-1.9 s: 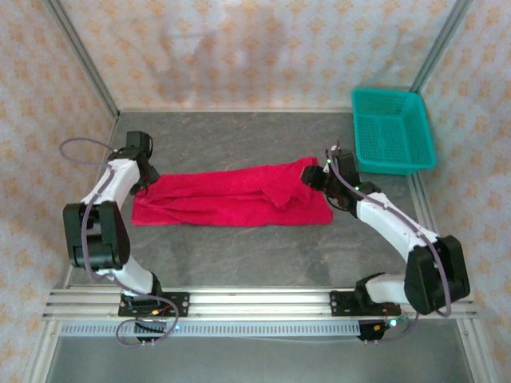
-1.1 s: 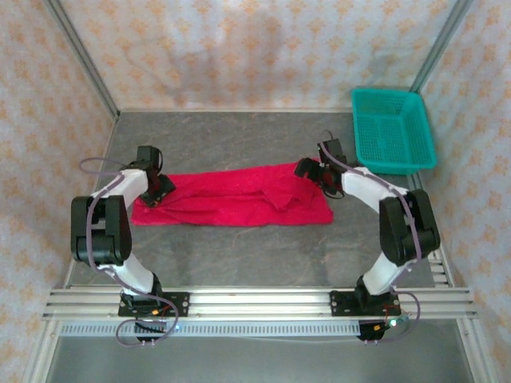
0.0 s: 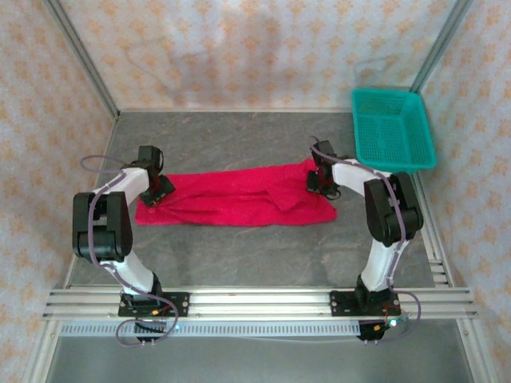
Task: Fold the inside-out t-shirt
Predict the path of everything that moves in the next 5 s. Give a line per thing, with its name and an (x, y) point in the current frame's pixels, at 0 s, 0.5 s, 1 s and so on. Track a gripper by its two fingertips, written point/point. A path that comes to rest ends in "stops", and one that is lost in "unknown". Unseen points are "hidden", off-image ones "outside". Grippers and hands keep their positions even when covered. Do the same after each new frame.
red t-shirt: (237, 196) (241, 199) (239, 200) (217, 198) (206, 200) (194, 202) (194, 202) (194, 200) stops
robot's left gripper: (153, 201)/(166, 192) (167, 188)/(182, 179) (160, 184)/(173, 172) (137, 191)/(147, 176) (130, 204)/(137, 188) (139, 195)/(150, 180) (175, 203)/(190, 194) (144, 216)/(146, 215) (153, 185)/(172, 175) (172, 174)/(176, 172) (156, 166)/(156, 166)
robot's right gripper: (313, 190)/(317, 191) (327, 199)/(327, 199) (302, 184)/(303, 185) (225, 171)/(226, 171) (170, 188)/(171, 188) (187, 179)/(200, 179) (228, 190)/(229, 190) (230, 194)/(230, 195) stops

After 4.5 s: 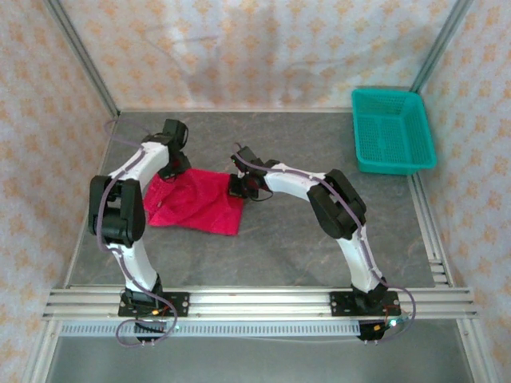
red t-shirt: (194, 200) (198, 200) (201, 199) (205, 199) (220, 203) (234, 207) (240, 209) (241, 204) (235, 210) stops
robot's left gripper: (172, 173)/(176, 172) (155, 166)/(156, 166) (140, 185)/(161, 170) (167, 217)/(185, 203) (195, 172)/(214, 162) (191, 202)/(210, 191) (195, 205)/(207, 195) (200, 200)/(209, 189) (209, 189)/(221, 181) (210, 168)/(224, 162) (209, 177)/(225, 171)
robot's right gripper: (231, 194)/(232, 194) (233, 195)/(233, 195) (218, 177)/(224, 178) (236, 194)/(241, 195) (252, 219)/(264, 221) (250, 174)/(269, 176) (241, 172)/(257, 174) (247, 174)/(248, 174) (254, 182)/(255, 182) (254, 179)/(254, 179) (253, 178)/(254, 178)

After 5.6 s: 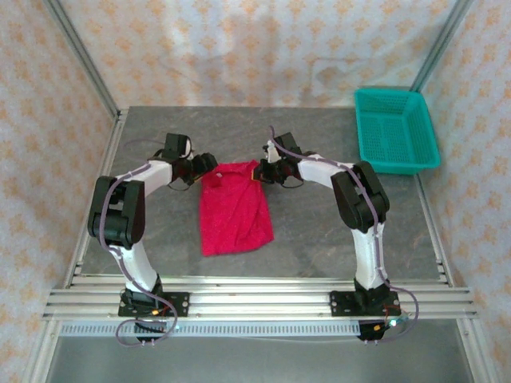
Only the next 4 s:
red t-shirt: (235, 210) (235, 210) (233, 199) (229, 183) (232, 185) (234, 187) stops
robot's left gripper: (201, 174)/(215, 165) (212, 178)/(218, 174) (211, 160)/(212, 159) (207, 130)/(208, 130) (204, 134)/(205, 133) (212, 191)/(213, 191) (184, 186)/(210, 179) (149, 191)/(177, 191) (150, 179)/(177, 175)
robot's right gripper: (253, 178)/(254, 178) (253, 179)/(254, 180) (252, 170)/(253, 170) (248, 141)/(249, 141) (252, 138)/(252, 138) (258, 190)/(258, 190) (261, 181)/(284, 184) (349, 192)/(377, 194) (348, 182)/(376, 190)

